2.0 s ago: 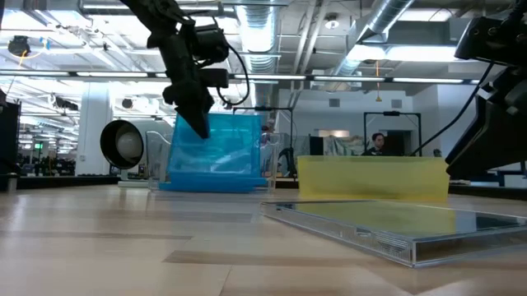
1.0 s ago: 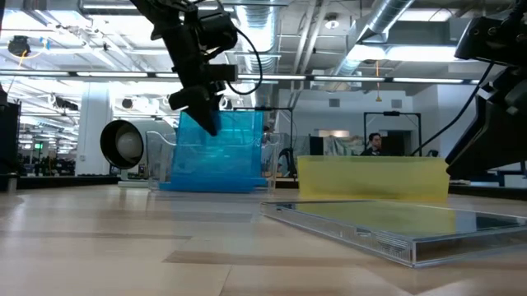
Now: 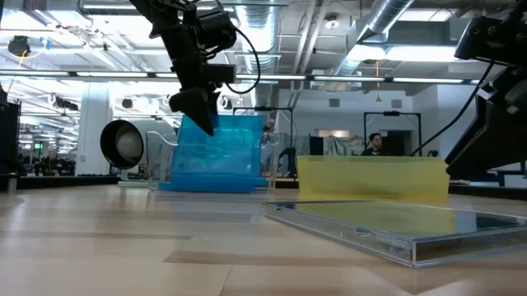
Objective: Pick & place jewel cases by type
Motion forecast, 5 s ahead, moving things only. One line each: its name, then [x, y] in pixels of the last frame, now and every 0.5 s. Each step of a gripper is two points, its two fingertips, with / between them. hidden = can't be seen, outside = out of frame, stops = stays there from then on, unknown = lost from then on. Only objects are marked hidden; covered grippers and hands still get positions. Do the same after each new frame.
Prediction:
translucent blue jewel case: [218, 146] [218, 148] [217, 155] [213, 176] stops
robot's left gripper: [218, 126]/[214, 133] [218, 126]/[214, 134] [218, 124]/[214, 133] [219, 125]/[215, 133] [241, 70]/[239, 70] [239, 21]/[225, 7] [254, 57]/[233, 39] [298, 97]/[283, 67] [303, 152]/[296, 127] [294, 168]/[287, 147] [291, 189]/[288, 175]
robot's right gripper: [451, 174]/[449, 166] [451, 174]/[449, 166] [451, 174]/[450, 166] [451, 174]/[450, 166] [438, 156]/[436, 149] [421, 105]/[416, 104] outside outside outside outside outside

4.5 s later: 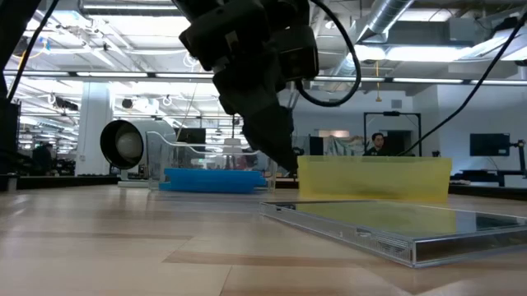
clear jewel case with black tray: [397, 224] [397, 224] [390, 224] [376, 222] [368, 217] [377, 211] [386, 206] [394, 198] [397, 197] [388, 203] [380, 210]
robot's left gripper: [294, 168]/[287, 147] [291, 189]/[288, 175] [287, 207]/[289, 192] [292, 208]/[298, 191] [293, 203]/[304, 176] [312, 181]/[323, 144] [312, 175]/[325, 135] [320, 161]/[331, 117] [329, 156]/[339, 113] [319, 178]/[332, 146] [306, 192]/[314, 166]
robot's right gripper: outside outside outside [525, 250]/[499, 238] [486, 242]/[469, 232] [483, 239]/[468, 230] [475, 234]/[467, 226] [480, 231]/[478, 223] [480, 227]/[482, 219] [475, 225]/[477, 217] [470, 222]/[472, 214]

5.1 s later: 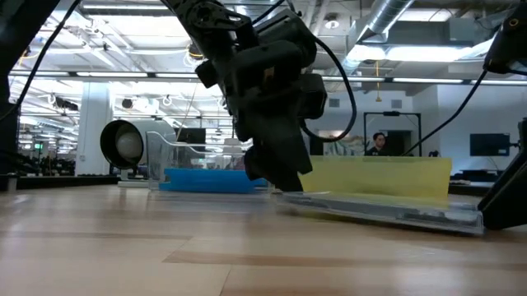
clear jewel case with black tray: [379, 211] [370, 213] [362, 215] [361, 217] [361, 216] [357, 216] [362, 216] [373, 216] [384, 215] [396, 216] [409, 216]
robot's left gripper: [303, 195]/[309, 171] [296, 208]/[284, 204] [292, 210]/[274, 209] [286, 201]/[268, 193] [285, 201]/[270, 192] [266, 206]/[247, 203] [277, 222]/[252, 228] [297, 214]/[272, 212] [298, 205]/[274, 199] [292, 212]/[272, 211] [297, 239]/[277, 245]
robot's right gripper: [470, 222]/[471, 214] [471, 223]/[471, 214] [473, 224]/[472, 215] [477, 228]/[475, 217] [482, 232]/[479, 221] [499, 246]/[491, 233] [495, 244]/[488, 231] [491, 242]/[484, 230] [515, 252]/[503, 238] outside outside

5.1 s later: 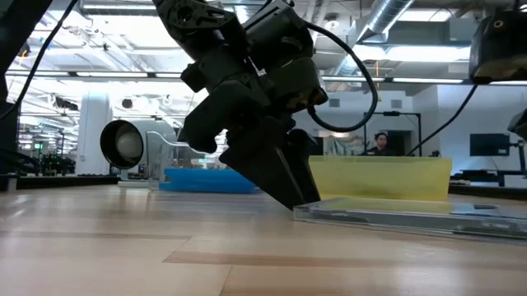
clear jewel case with black tray: [412, 216] [418, 216] [420, 216] [420, 210] [428, 192] [438, 173] [453, 151] [458, 140] [440, 137] [397, 142] [381, 151]
robot's left gripper: [296, 239]/[276, 244] [313, 232]/[294, 235] [321, 220]/[306, 222] [322, 191]/[306, 188] [324, 186]/[309, 183] [344, 130]/[332, 122] [375, 80]/[365, 67] [377, 82]/[371, 68] [365, 100]/[358, 76] [358, 103]/[349, 69] [349, 113]/[344, 71]
robot's right gripper: outside outside outside outside outside outside outside/[512, 243] [507, 246]/[487, 233] [463, 226]/[453, 215] [441, 223]/[432, 213] [446, 226]/[435, 214]

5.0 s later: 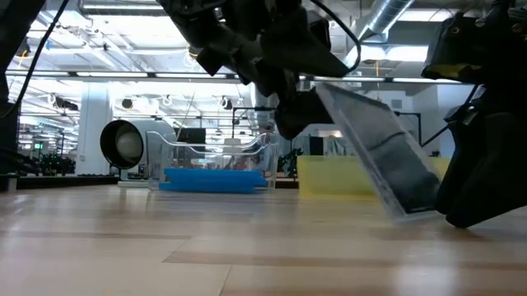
clear jewel case with black tray: [381, 151] [389, 158] [391, 156] [402, 152] [414, 150] [399, 147] [397, 136] [408, 107] [389, 96] [352, 116] [340, 128]
robot's left gripper: [349, 113]/[344, 71] [353, 121]/[359, 90] [355, 114]/[357, 102] [356, 111]/[357, 106] [355, 113]/[356, 108] [359, 106]/[360, 101] [367, 86]/[367, 85] [371, 72]/[371, 71] [360, 68]/[361, 67] [334, 84]/[335, 83] [320, 101]/[321, 100]
robot's right gripper: [446, 226]/[435, 214] [447, 226]/[436, 214] [447, 226]/[436, 214] [467, 227]/[453, 215] [520, 193]/[505, 181] outside outside outside outside outside outside

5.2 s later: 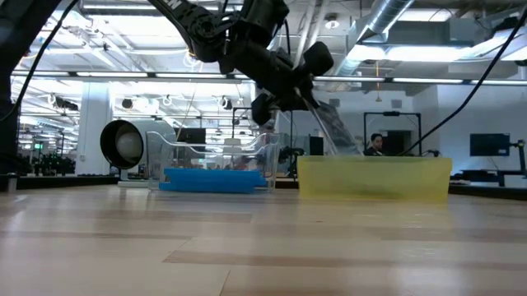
clear jewel case with black tray: [336, 133] [337, 140] [339, 146] [343, 154] [352, 165] [361, 175] [366, 182] stops
robot's left gripper: [317, 105]/[318, 104] [315, 102]/[316, 101] [324, 121]/[325, 120] [325, 123]/[327, 121] [324, 125]/[333, 119] [333, 132]/[344, 126] [315, 97]/[325, 95] [273, 24]/[273, 19] outside outside outside
robot's right gripper: outside outside outside outside outside outside outside [440, 51]/[440, 51] outside outside outside

